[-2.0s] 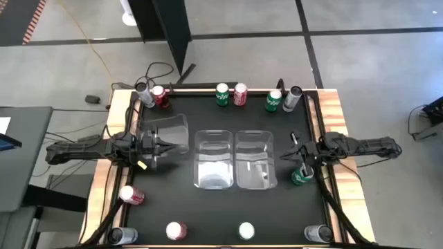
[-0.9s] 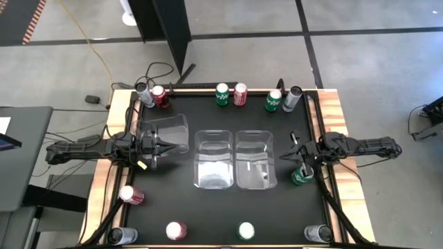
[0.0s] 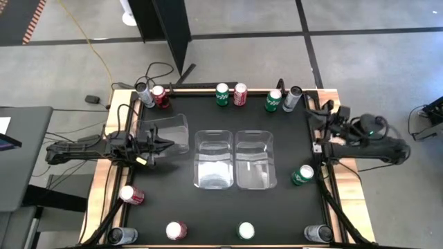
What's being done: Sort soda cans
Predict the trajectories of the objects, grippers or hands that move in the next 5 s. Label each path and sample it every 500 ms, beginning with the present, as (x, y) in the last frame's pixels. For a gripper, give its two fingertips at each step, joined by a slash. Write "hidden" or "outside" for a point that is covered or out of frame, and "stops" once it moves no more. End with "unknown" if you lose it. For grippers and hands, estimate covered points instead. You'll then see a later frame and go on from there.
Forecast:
left gripper: (174, 142)/(174, 143) (173, 138)/(173, 139) (172, 131)/(173, 138) stops
right gripper: (305, 110)/(305, 112) (301, 116)/(301, 118) (295, 132)/(294, 142) (301, 152)/(306, 163) (304, 164)/(314, 176) (303, 166)/(313, 180) (300, 166)/(311, 181) (298, 167)/(308, 182) (298, 167)/(307, 181) (298, 168)/(306, 181) (298, 164)/(305, 177)

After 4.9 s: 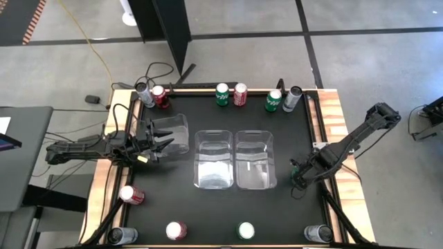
green Sprite can: (301, 174) (300, 162) (282, 145) (263, 135) (242, 134) (226, 138) (221, 136) (222, 138) (223, 140) (224, 140) (230, 140)
right gripper: (298, 167)/(305, 179) (297, 155)/(303, 167) (281, 138)/(283, 151) (263, 127)/(263, 140) (242, 127)/(241, 139) (226, 130)/(225, 142) (222, 129)/(221, 141) (222, 130)/(221, 142) (224, 132)/(222, 145) (224, 132)/(223, 145) (231, 132)/(230, 145)

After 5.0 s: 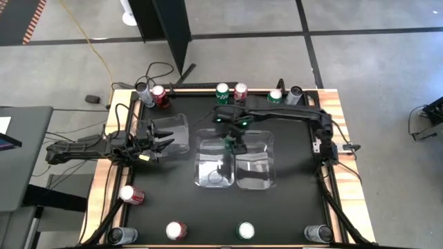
green Sprite can: (230, 140) (237, 141) (243, 142) stops
right gripper: (231, 132)/(230, 145) (237, 133)/(236, 146) (244, 134)/(242, 147) (244, 135)/(243, 148) (245, 134)/(243, 149) (248, 128)/(246, 145) (253, 119)/(249, 135) (259, 110)/(252, 126) (277, 94)/(268, 108) (292, 84)/(283, 98) (296, 86)/(286, 99)

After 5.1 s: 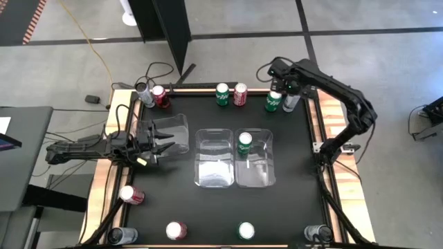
silver soda can: (292, 99) (292, 99) (292, 99) (292, 99) (292, 99) (292, 99) (292, 99) (291, 99) (278, 101) (257, 104) (236, 107)
right gripper: (296, 87)/(286, 100) (297, 88)/(286, 101) (298, 89)/(287, 102) (298, 90)/(287, 103) (298, 90)/(287, 103) (298, 91)/(288, 103) (297, 92)/(288, 103) (296, 92)/(288, 102) (282, 94)/(275, 105) (260, 97)/(255, 108) (239, 100)/(235, 112)

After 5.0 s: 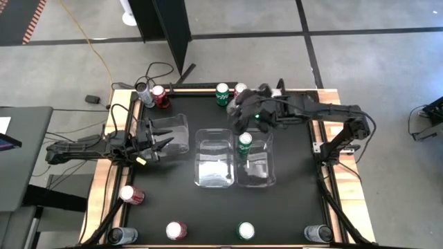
silver soda can: (236, 107) (211, 133) (209, 137) (208, 138) (205, 141) stops
right gripper: (239, 100)/(235, 112) (212, 126)/(210, 138) (210, 130)/(208, 142) (209, 131)/(208, 144) (206, 133)/(204, 146) stops

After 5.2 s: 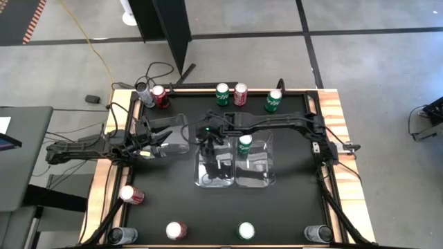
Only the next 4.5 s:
right gripper: (205, 131)/(203, 149) (208, 128)/(207, 147) (220, 123)/(218, 141) (240, 111)/(236, 129) (256, 103)/(250, 119) (271, 94)/(263, 110) (278, 91)/(268, 107) (279, 91)/(269, 106) (278, 94)/(270, 107) (278, 95)/(271, 107)

